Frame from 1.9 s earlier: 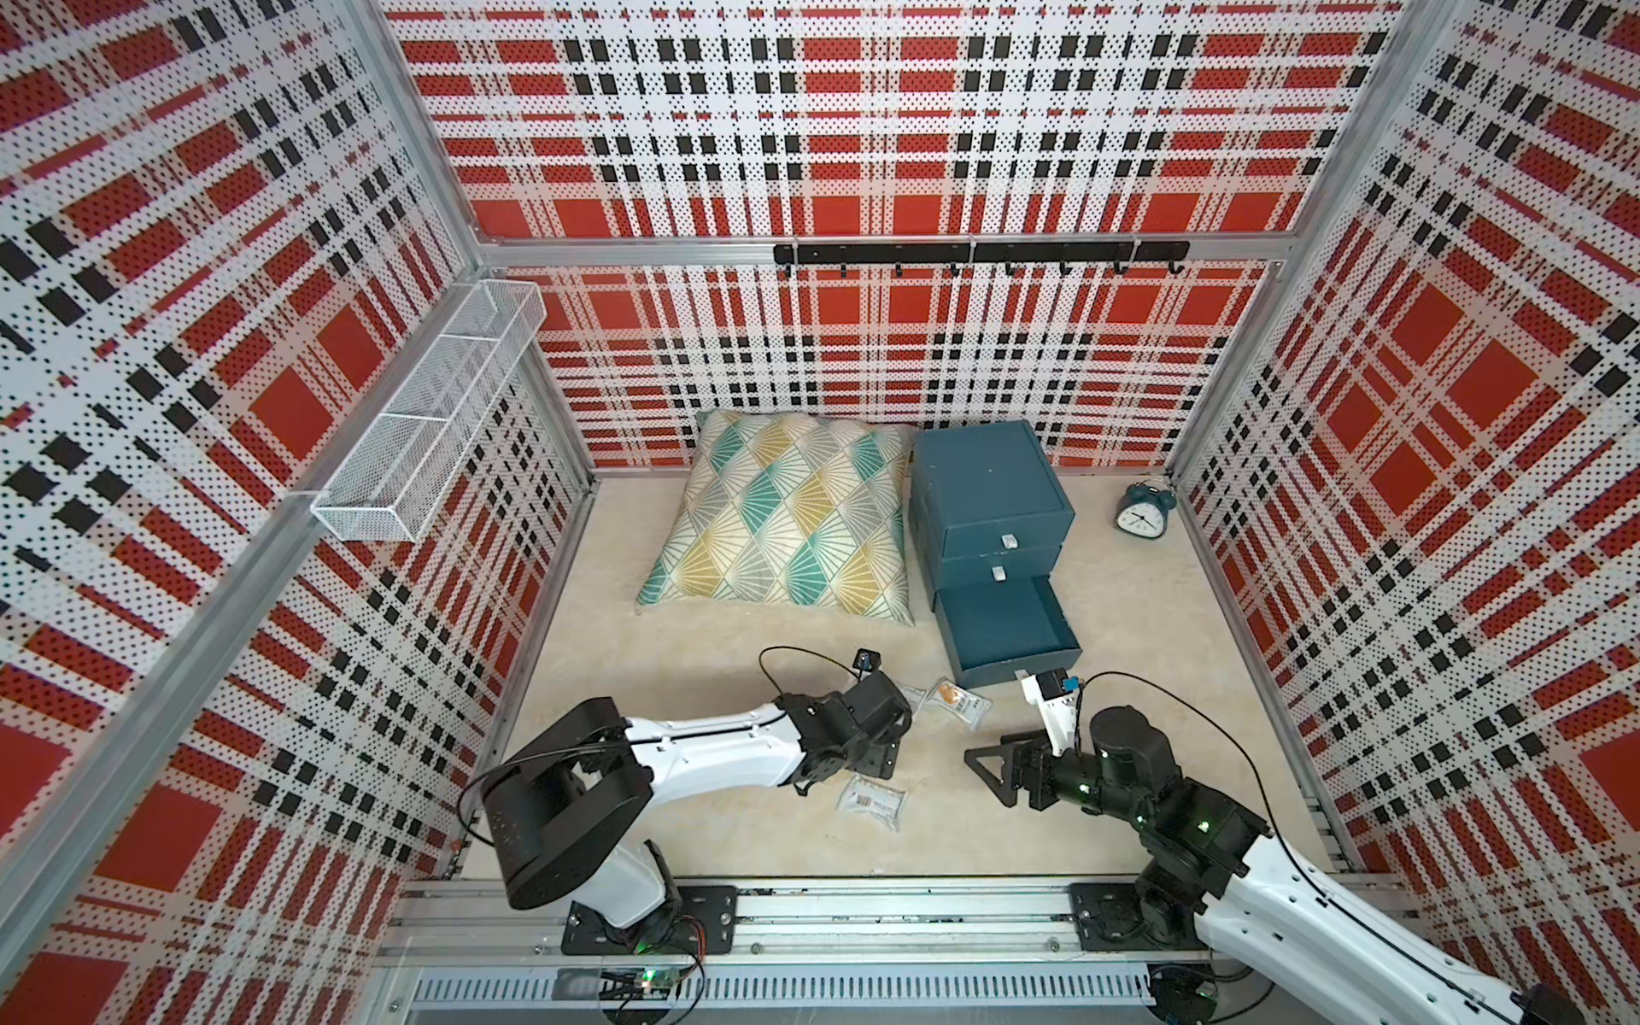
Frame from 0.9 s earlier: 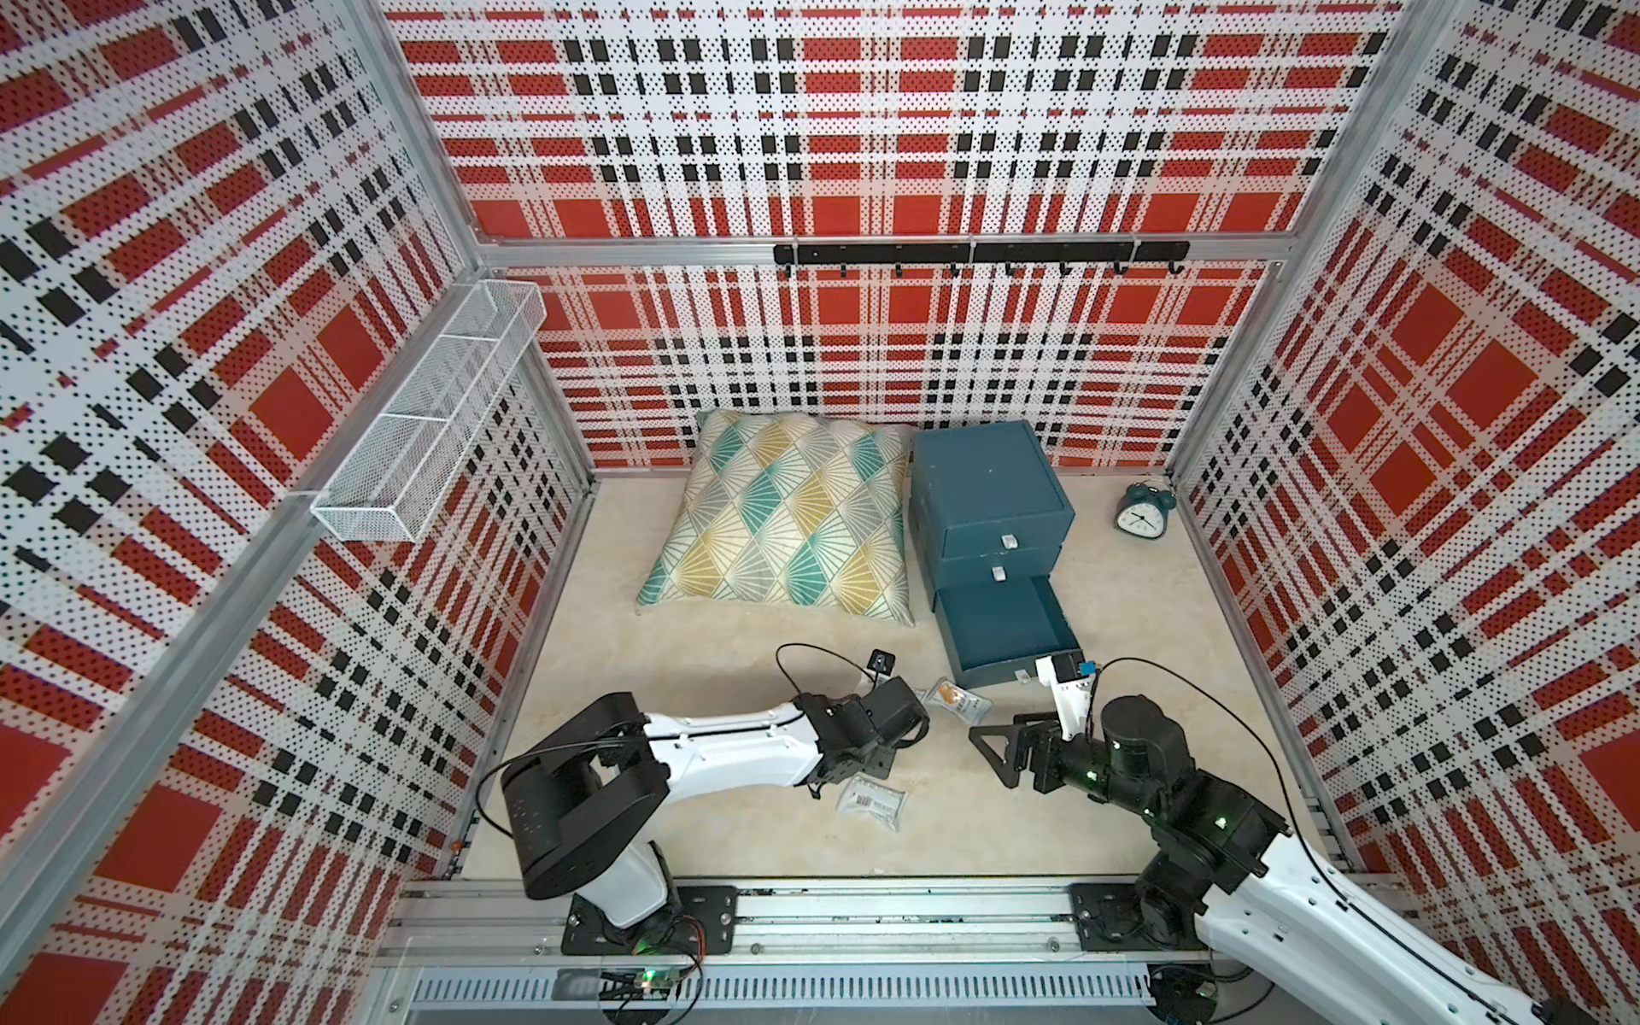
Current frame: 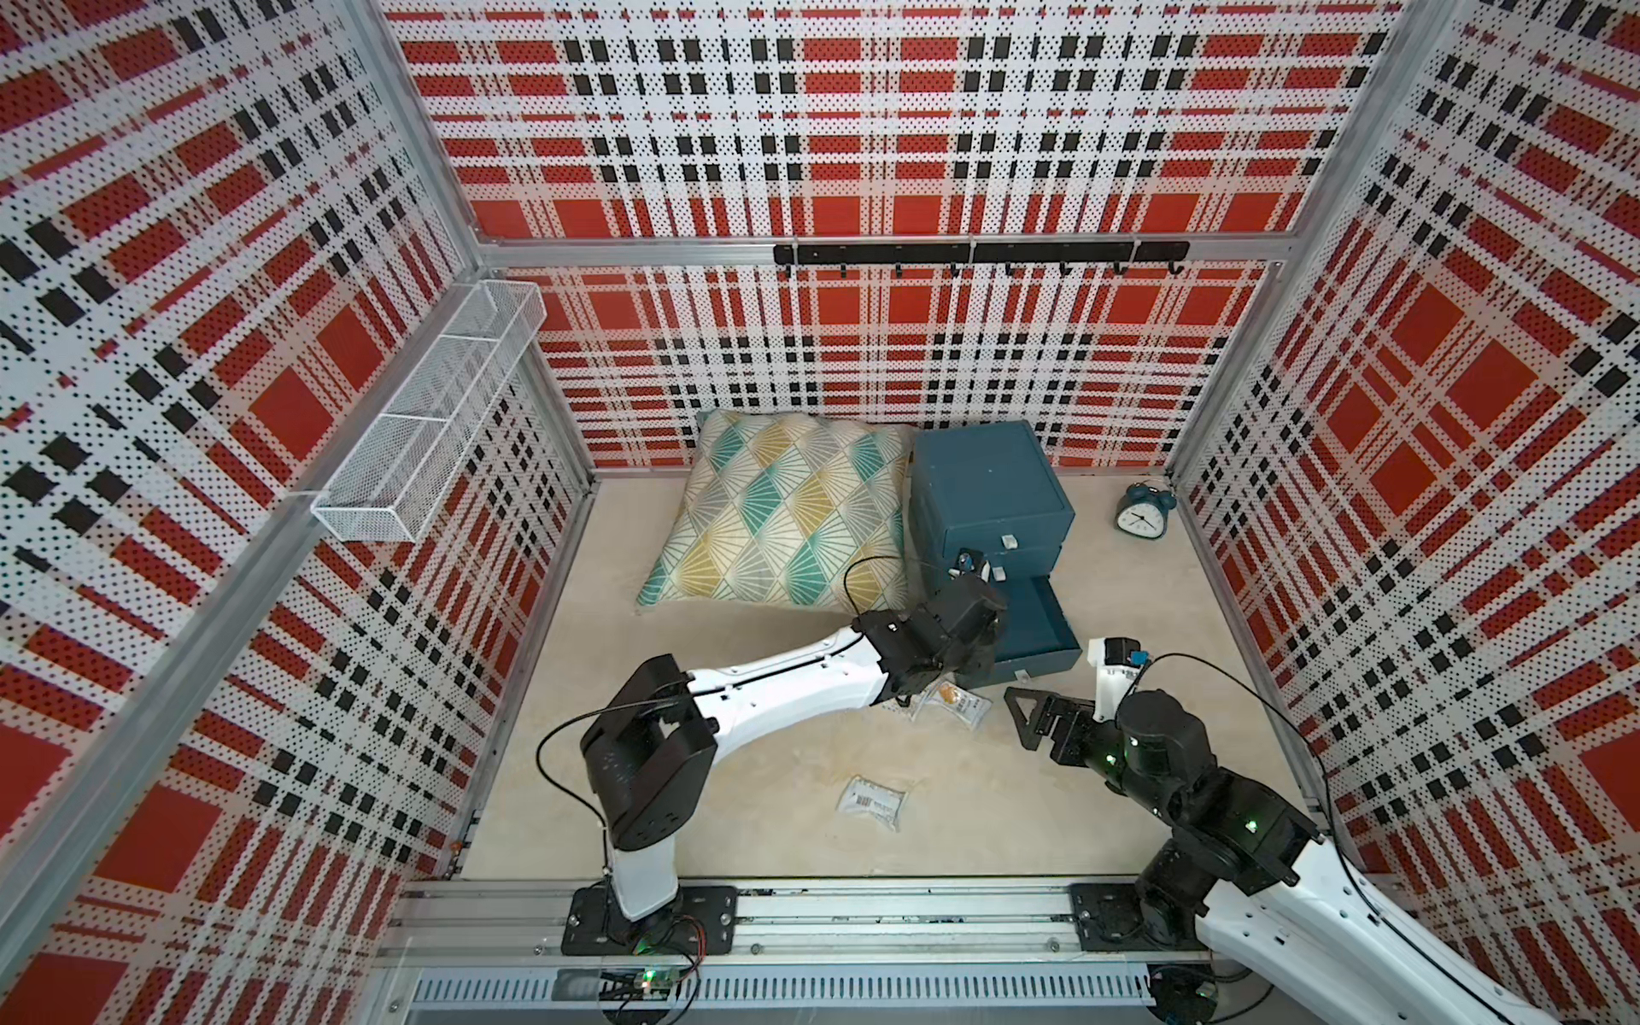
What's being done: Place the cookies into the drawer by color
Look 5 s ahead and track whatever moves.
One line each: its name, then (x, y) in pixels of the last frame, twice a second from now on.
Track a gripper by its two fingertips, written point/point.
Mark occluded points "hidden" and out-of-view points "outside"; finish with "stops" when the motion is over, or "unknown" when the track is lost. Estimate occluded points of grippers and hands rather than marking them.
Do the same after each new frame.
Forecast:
orange cookie packet: (958, 700) (958, 700) (958, 700) (958, 700) (958, 700) (958, 700) (952, 695) (963, 662) (984, 639) stops
robot's left gripper: (962, 629)/(990, 637) (961, 614)/(1018, 627) (910, 632)/(974, 647) (891, 693)/(945, 718) (904, 734)/(953, 765) (905, 738)/(948, 765) (908, 737)/(945, 761) (900, 709)/(953, 746) (898, 698)/(954, 732) (871, 682)/(928, 698) (857, 693)/(910, 694)
robot's right gripper: (1007, 693)/(1059, 703) (1001, 697)/(1055, 708) (995, 704)/(1039, 711) (992, 711)/(1017, 721) (978, 718)/(996, 727) (966, 718)/(981, 726) (962, 719)/(964, 720) (976, 679)/(979, 680) (1006, 659)/(1009, 660) (985, 642)/(1007, 647) (981, 665)/(1016, 667)

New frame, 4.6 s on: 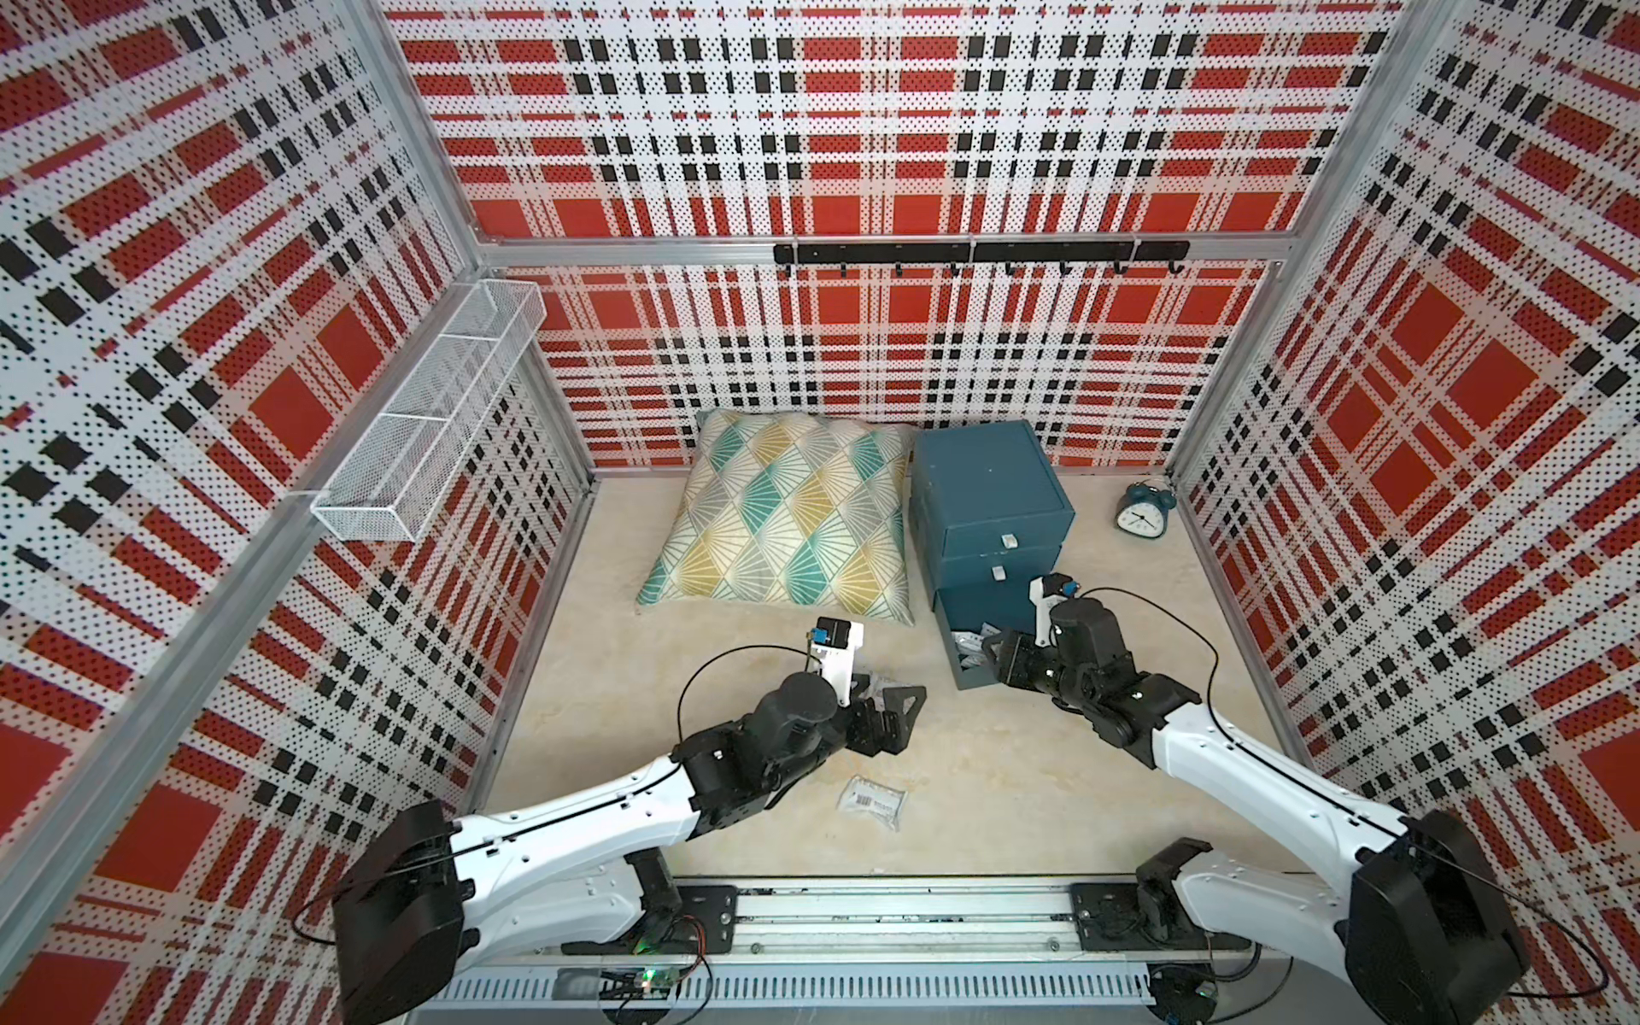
white cookie packet: (897, 694) (897, 694) (897, 694) (897, 694) (897, 694) (897, 694) (897, 692) (902, 682) hidden hidden (1035, 633)
robot's left gripper: (867, 679)/(923, 693) (856, 696)/(909, 693) (869, 688)/(918, 664) (866, 697)/(908, 664) (862, 704)/(907, 664) (862, 704)/(890, 677) (866, 695)/(877, 683) (869, 686)/(879, 677) (927, 614)/(939, 606) (992, 585)/(1011, 578) (979, 599)/(1035, 588)
robot's right gripper: (984, 643)/(1009, 649) (978, 676)/(1017, 676) (965, 716)/(1012, 703) (971, 728)/(1018, 708) (974, 735)/(1020, 714) (975, 734)/(1021, 713) (976, 734)/(1022, 712) (978, 731)/(1026, 711) (1001, 715)/(1055, 708) (1020, 704)/(1076, 707) (1018, 706)/(1073, 708)

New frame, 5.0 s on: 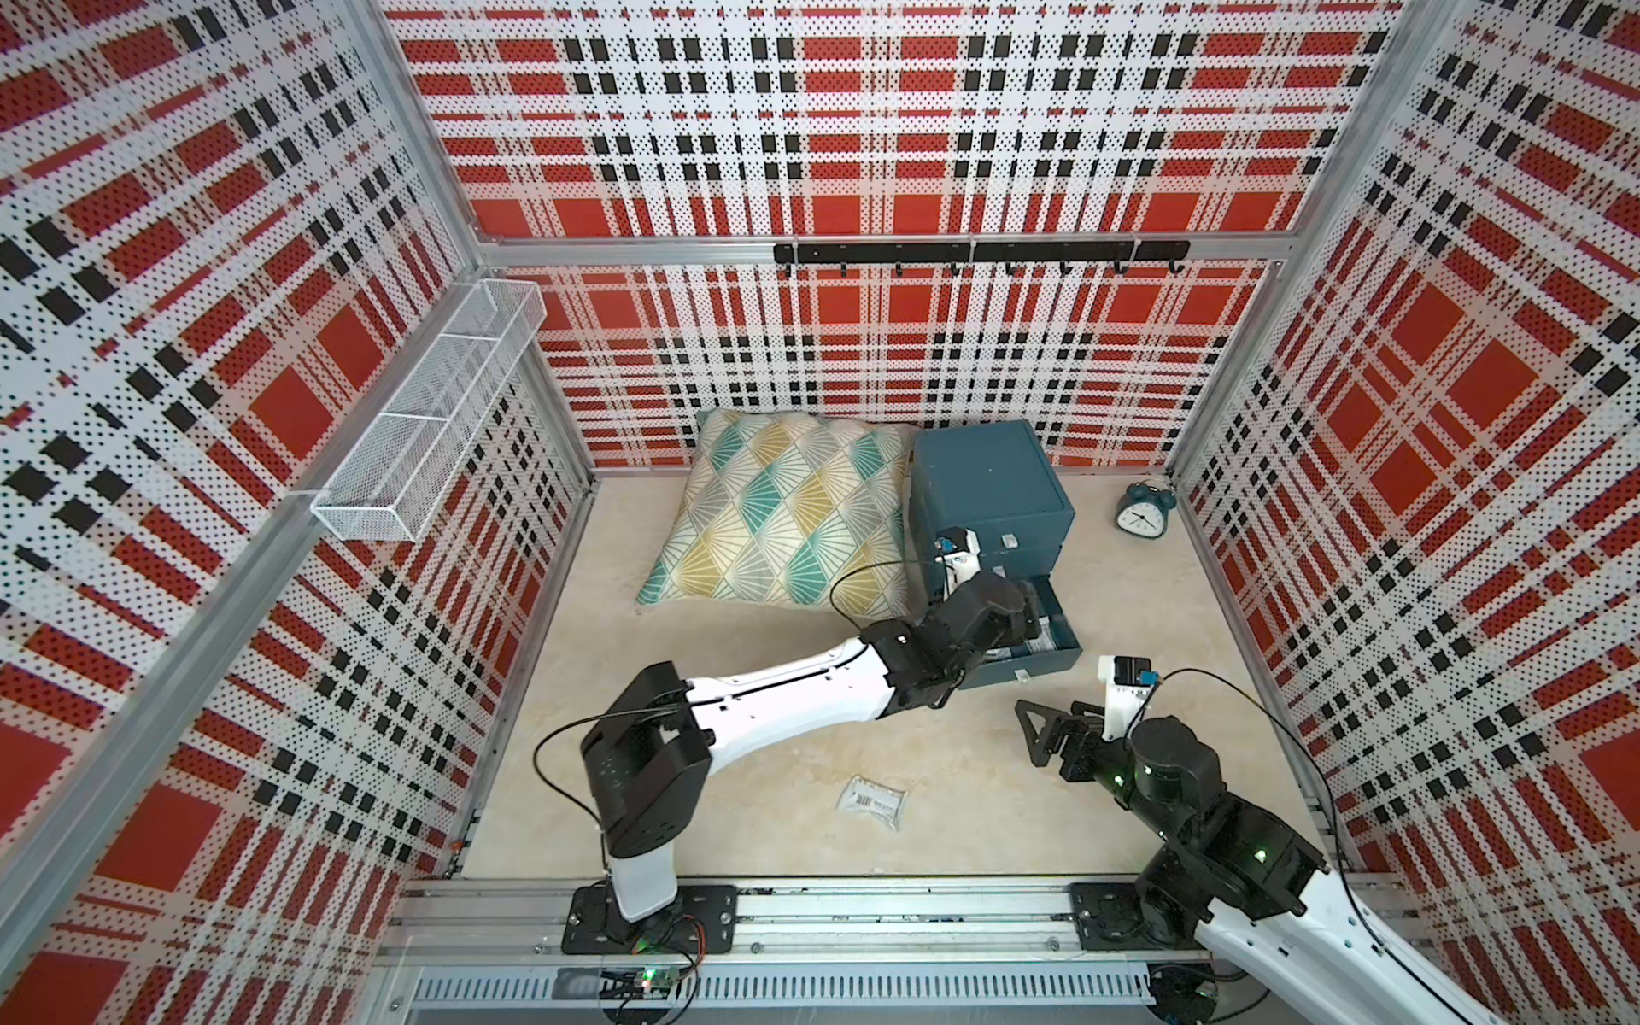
white cookie packet: (871, 802) (871, 802) (871, 802) (871, 802) (871, 802) (875, 784) (873, 773) (871, 768) (873, 754) (906, 703) (980, 643)
robot's left gripper: (976, 601)/(1032, 590) (893, 636)/(943, 631) (823, 676)/(880, 670) (819, 734)/(877, 732) (814, 759)/(871, 759) (816, 762)/(872, 763) (813, 757)/(869, 757) (823, 788)/(846, 787) (823, 797)/(844, 794) (838, 748)/(884, 749) (867, 700)/(919, 713)
robot's right gripper: (1017, 706)/(1072, 708) (987, 725)/(1034, 718) (939, 775)/(979, 751) (898, 826)/(932, 789) (887, 823)/(922, 785) (904, 780)/(943, 756) (896, 766)/(919, 756) (891, 775)/(908, 770) (896, 766)/(899, 765) (921, 715)/(924, 714) (1015, 650)/(1018, 650)

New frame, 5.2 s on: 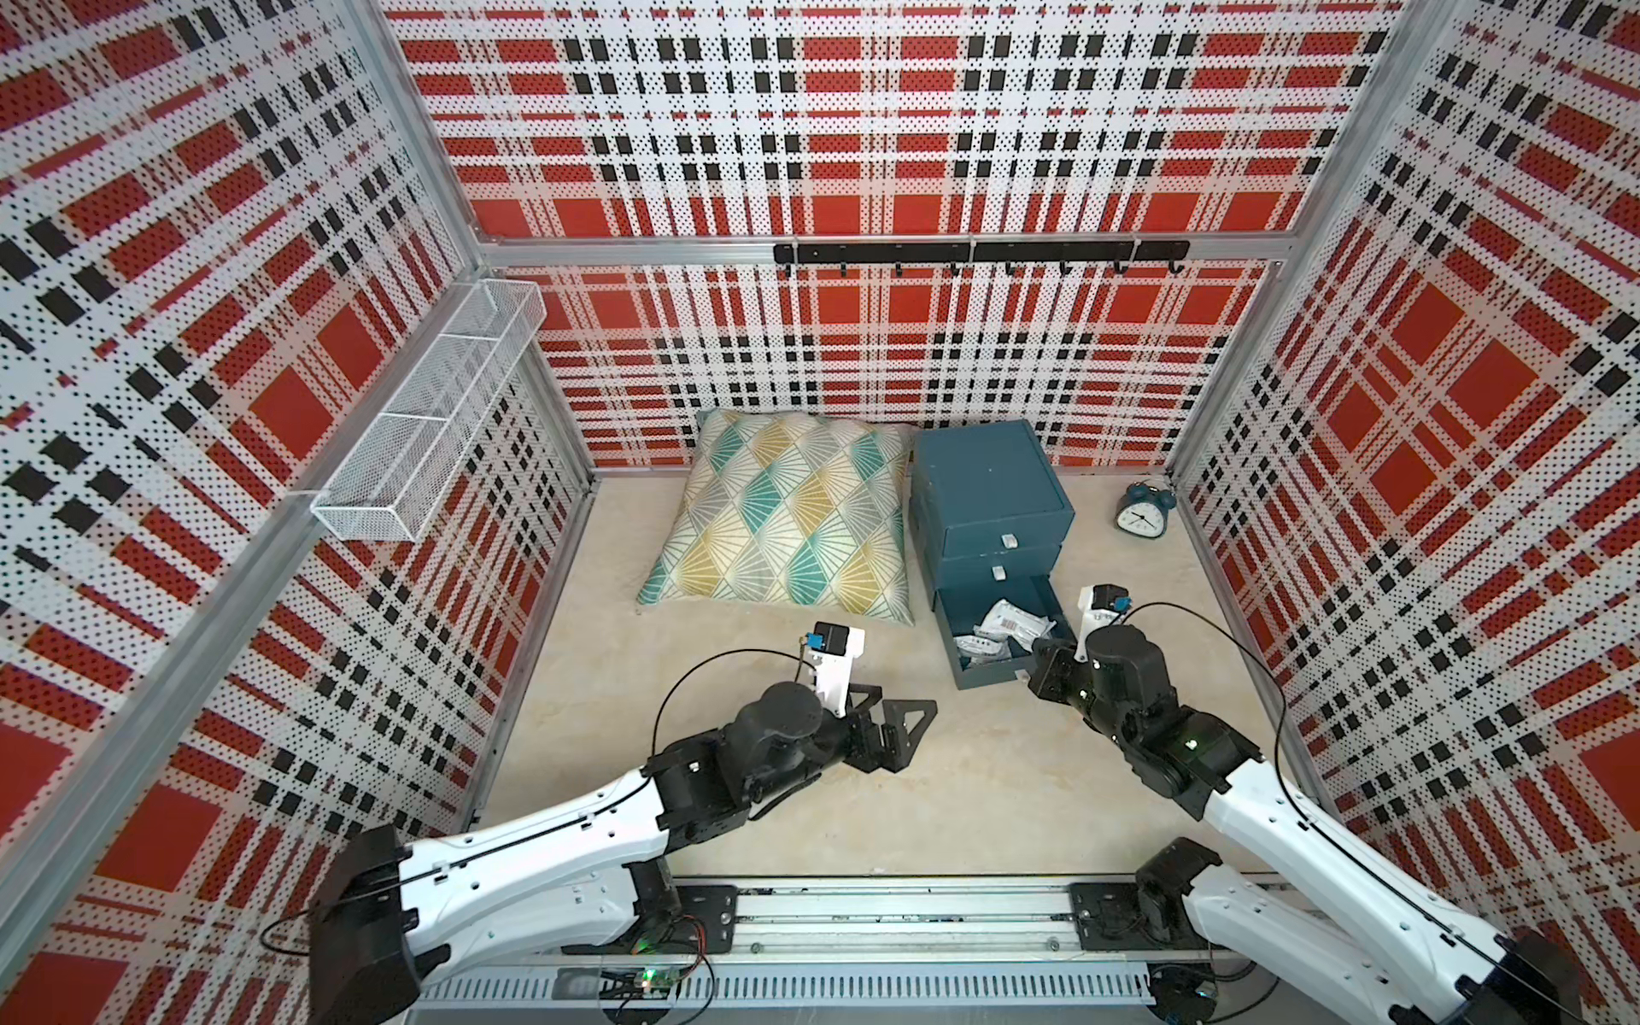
teal drawer: (1004, 628) (1004, 628) (1004, 628) (1004, 628) (1004, 628) (1004, 628) (1004, 628) (1004, 628) (1004, 628) (998, 610) (986, 581)
robot's left gripper: (879, 692)/(934, 707) (893, 678)/(951, 697) (902, 667)/(958, 688) (901, 659)/(956, 680) (896, 657)/(951, 677) (884, 643)/(939, 659) (902, 558)/(960, 566) (917, 495)/(969, 494) stops
robot's right gripper: (1037, 643)/(1040, 644) (1049, 644)/(1052, 645) (1028, 609)/(1055, 618) (995, 634)/(1009, 635) (995, 631)/(1007, 633) (998, 612)/(1011, 614) (1018, 620)/(1047, 626) (1014, 675)/(1068, 691) (1018, 689)/(1041, 700) (1005, 657)/(1017, 666) (986, 609)/(994, 619)

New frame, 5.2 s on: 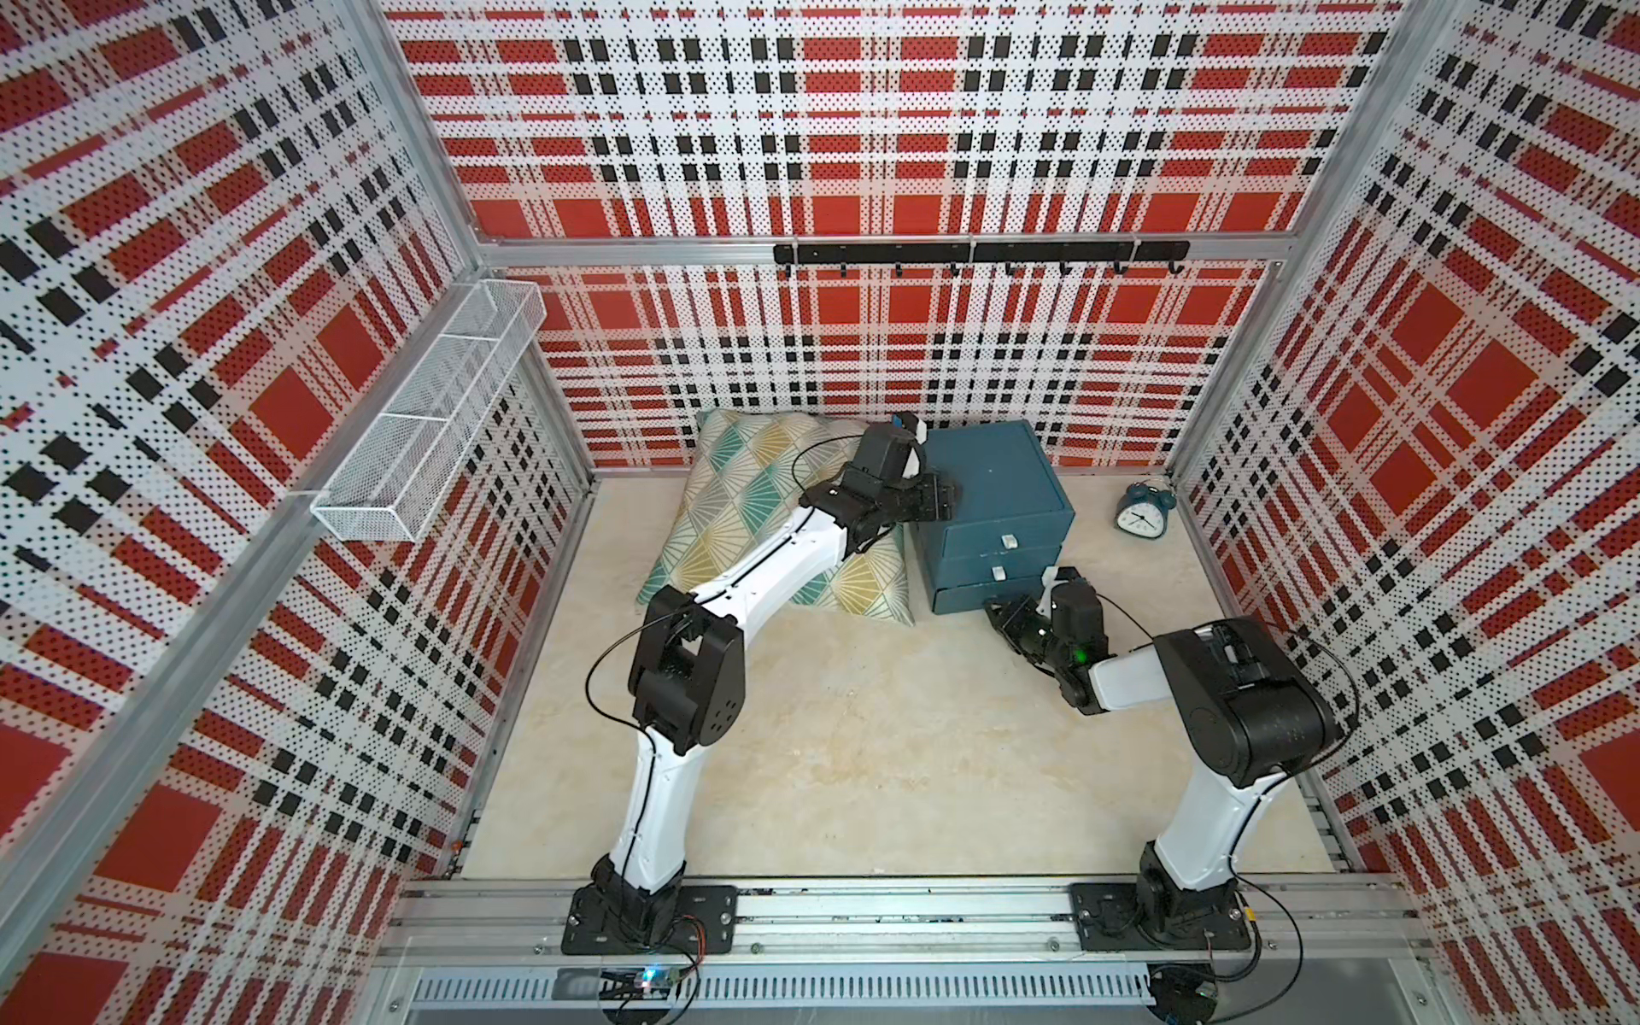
teal drawer: (981, 569) (981, 567) (981, 566) (981, 566) (980, 577) (971, 628) (966, 659) stops
teal drawer cabinet: (987, 515) (987, 515) (987, 515) (987, 515) (985, 525) (976, 575) (971, 605) stops
robot's left gripper: (922, 494)/(963, 493) (922, 495)/(963, 494) (920, 484)/(979, 483) (920, 466)/(972, 459) (931, 491)/(972, 486) (915, 568)/(960, 567) (891, 586)/(951, 588) (819, 586)/(883, 585) (693, 597)/(749, 575) (626, 626)/(688, 607) (630, 614)/(692, 602)
robot's right gripper: (986, 601)/(994, 611) (989, 594)/(996, 603) (1035, 527)/(1063, 549) (1037, 452)/(1076, 472) (1020, 480)/(1048, 492) (1012, 544)/(1043, 552) (1013, 581)/(1064, 589) (1083, 592)/(1150, 606) (1104, 604)/(1174, 625) (1099, 615)/(1165, 633) (1085, 600)/(1150, 611)

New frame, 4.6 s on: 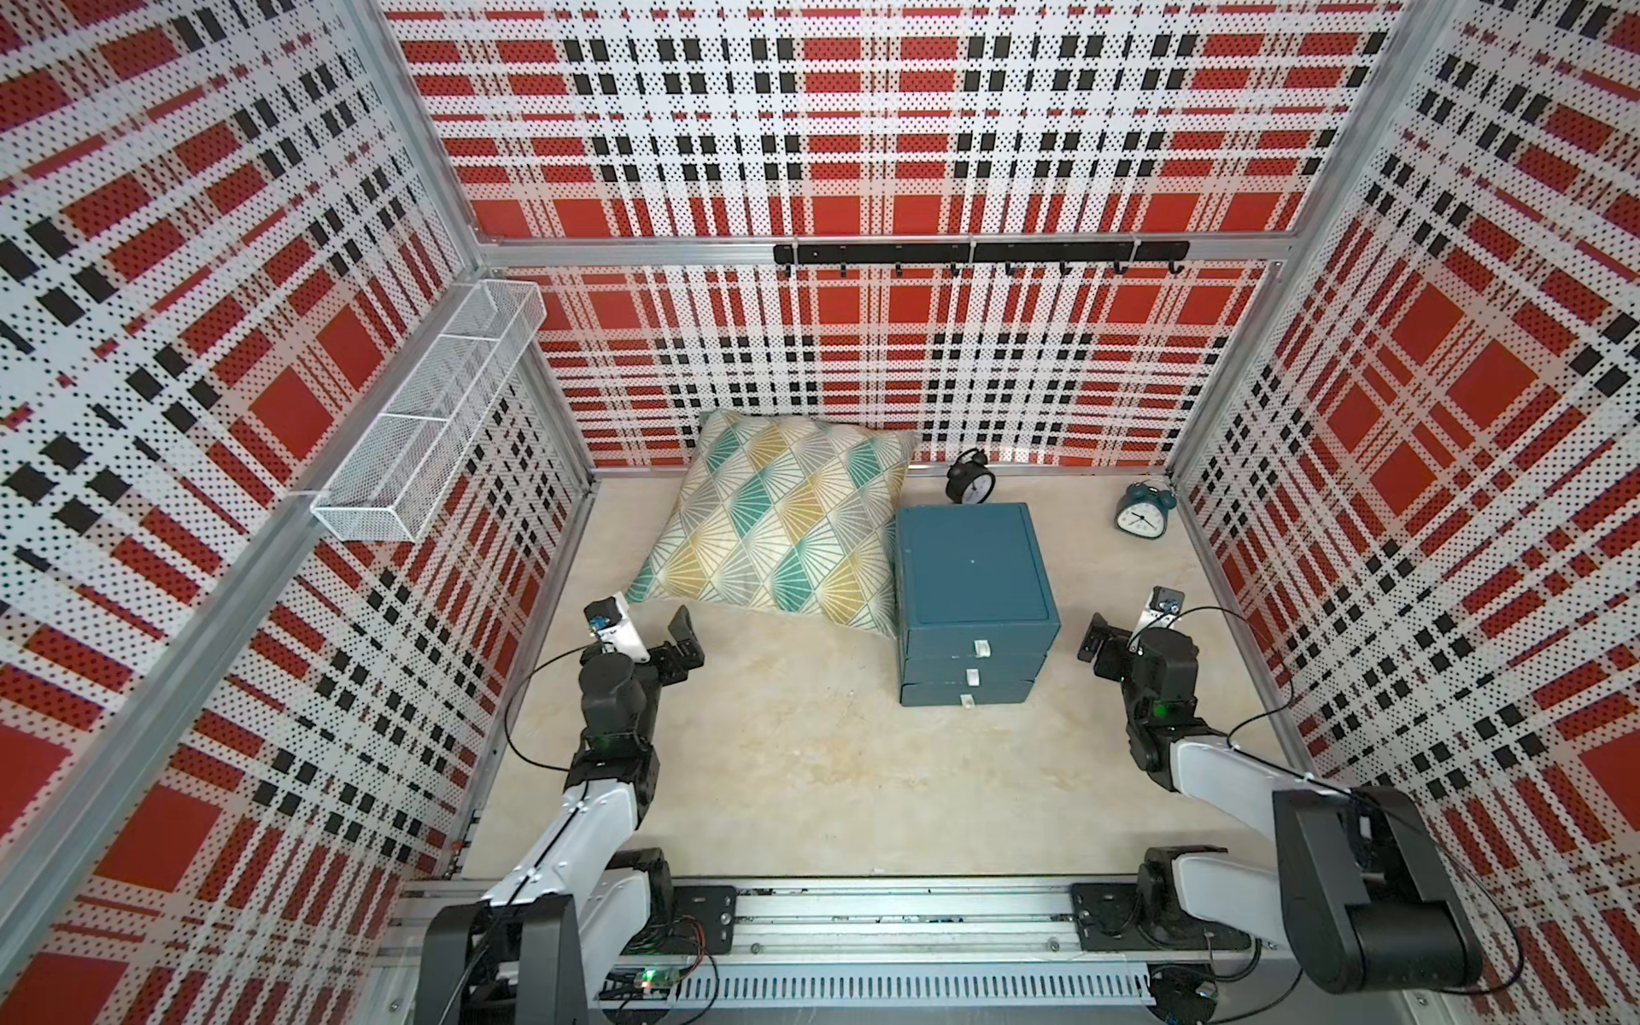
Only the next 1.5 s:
robot's right gripper: (1097, 616)/(1163, 634) (1081, 598)/(1147, 607) (1070, 595)/(1134, 598) (1070, 595)/(1134, 598)

